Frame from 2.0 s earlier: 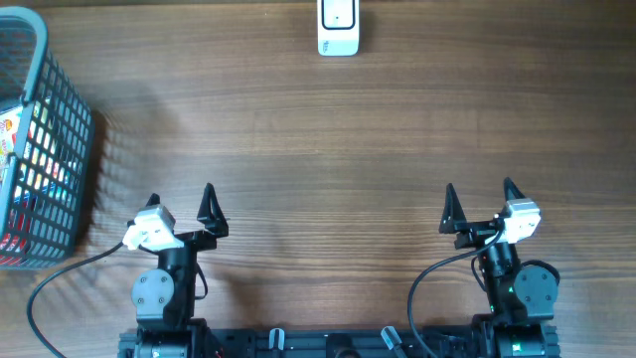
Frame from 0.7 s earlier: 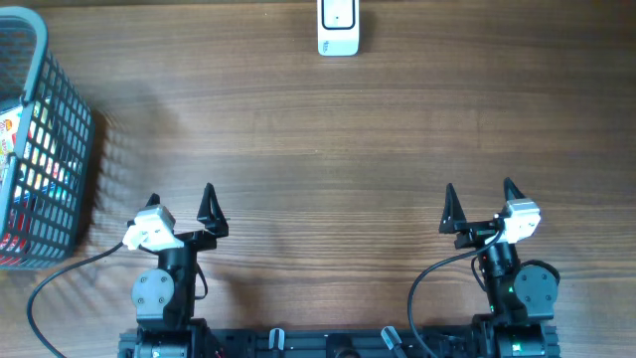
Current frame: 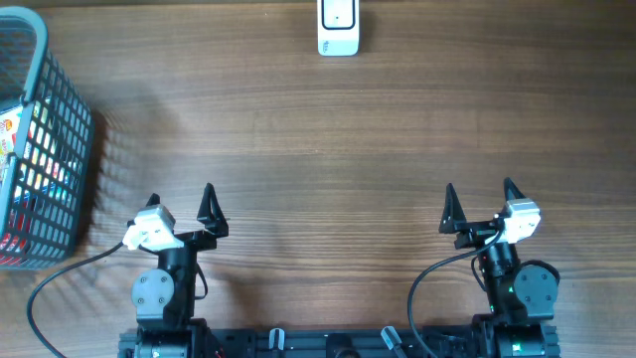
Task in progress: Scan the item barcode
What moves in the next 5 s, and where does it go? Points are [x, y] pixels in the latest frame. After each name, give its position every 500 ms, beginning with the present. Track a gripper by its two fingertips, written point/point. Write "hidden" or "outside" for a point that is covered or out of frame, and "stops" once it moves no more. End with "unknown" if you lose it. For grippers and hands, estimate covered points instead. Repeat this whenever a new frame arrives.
robot's left gripper: [158, 195]/[207, 185] [158, 195]/[207, 185] [178, 189]/[221, 186] [197, 175]/[243, 200] [102, 107]/[175, 104] outside outside outside/[10, 133] outside/[26, 156] [20, 187]/[28, 178] outside/[32, 161]

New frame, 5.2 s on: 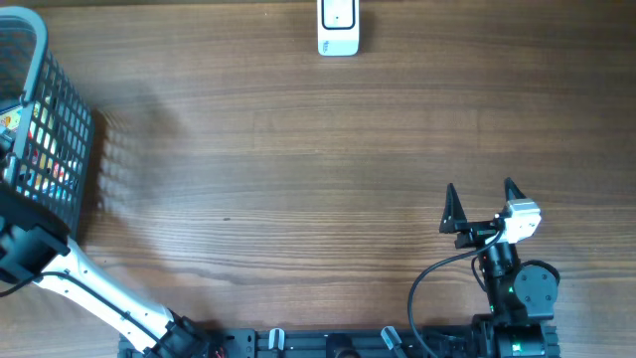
pale yellow snack bag with blue edges: [24, 152] [23, 151] [10, 142] [16, 155] [25, 167] [25, 167] [24, 165] [19, 137] [11, 93] [170, 102] [242, 130]
robot's left gripper: outside/[28, 154] [21, 179]/[40, 157] [26, 168]/[26, 168] outside outside outside/[19, 161] [5, 200]/[30, 162] [15, 172]/[15, 172] outside [164, 98]/[165, 98] [268, 153]/[269, 153]

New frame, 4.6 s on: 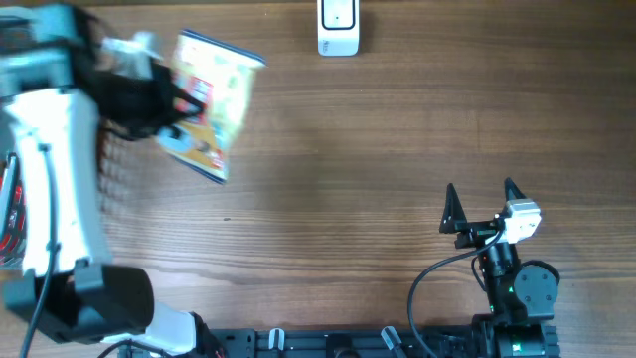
pale yellow snack bag with blue edges: [211, 106] [250, 136] [266, 147] stops
red candy packet: [14, 214] [14, 214] hidden [14, 214] [14, 214] [14, 214] hidden hidden hidden hidden [99, 80]
robot's left gripper: [206, 112]/[206, 112] [250, 157]/[271, 146] [140, 126]/[168, 94] outside/[2, 73] outside outside [8, 224]/[40, 187] outside/[22, 199] [8, 223]/[9, 222] outside [53, 80]/[54, 78]

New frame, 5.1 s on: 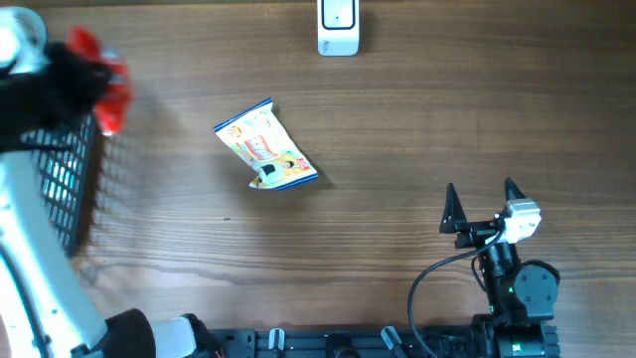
pale yellow snack bag with blue edges: [266, 147] [251, 160] [235, 173] [228, 179] stops
red candy packet: [99, 80] [144, 112] [190, 144] [211, 159] stops
small teal tissue pack: [58, 182] [58, 182] [58, 182] [58, 182] [58, 182] [58, 182] [57, 184] [35, 175] hidden [77, 64] [204, 115]
robot's left gripper: [116, 78]/[117, 76] [274, 149]/[277, 148] [161, 102]/[211, 81] outside outside [30, 196]/[51, 152] [53, 210]/[72, 167] [60, 193]/[64, 182] outside [78, 67]/[84, 52] [200, 119]/[216, 110]

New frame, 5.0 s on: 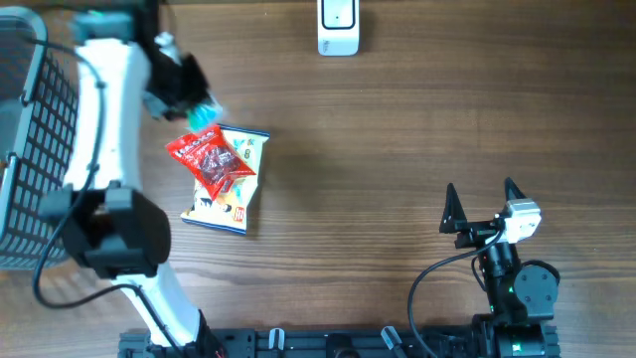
small teal tissue pack: [204, 115] [286, 164] [312, 164] stops
robot's left gripper: [200, 119]/[216, 110] [235, 159]/[271, 148] outside/[19, 25] outside outside/[13, 149] outside/[18, 150] outside/[4, 169] outside outside outside outside/[6, 166]

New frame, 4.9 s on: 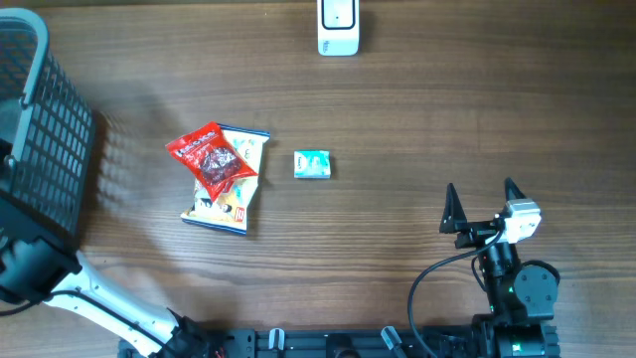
small orange tissue pack: hidden hidden hidden hidden [213, 96] [259, 154] [305, 211] stops
robot's left gripper: outside/[0, 164] outside/[11, 170] outside outside [209, 104]/[210, 103] [269, 187]/[313, 181] [175, 155]/[223, 129] [144, 172]/[191, 139] [144, 171]/[191, 139] [144, 172]/[191, 139] [116, 170]/[169, 137]

